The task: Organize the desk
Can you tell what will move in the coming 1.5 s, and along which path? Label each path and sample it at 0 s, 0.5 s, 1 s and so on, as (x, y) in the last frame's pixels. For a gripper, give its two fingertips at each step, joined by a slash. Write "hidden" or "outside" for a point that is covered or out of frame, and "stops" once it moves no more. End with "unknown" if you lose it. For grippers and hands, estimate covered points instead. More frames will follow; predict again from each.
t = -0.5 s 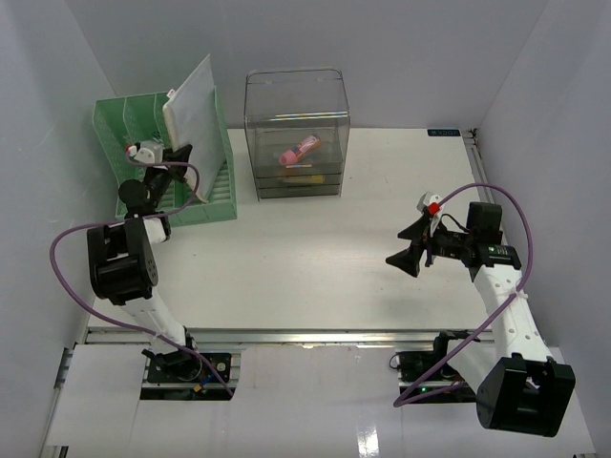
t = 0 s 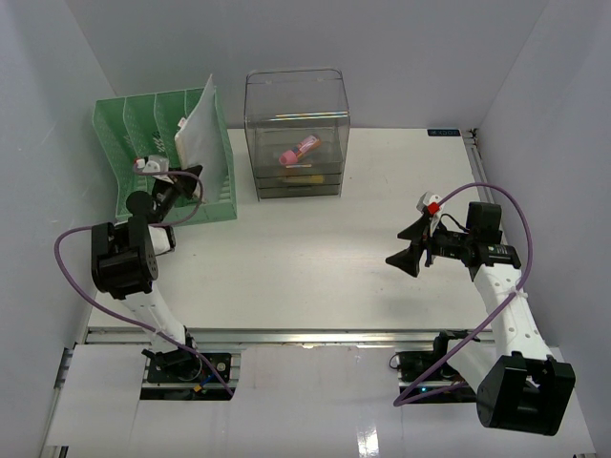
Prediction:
robot's left gripper: (201, 165)/(201, 165) (166, 135)/(196, 146) (180, 172)/(205, 176) (233, 230)/(250, 247)
robot's right gripper: (385, 258)/(397, 235) (386, 258)/(398, 235) (397, 245)/(416, 227) (417, 233)/(442, 222)

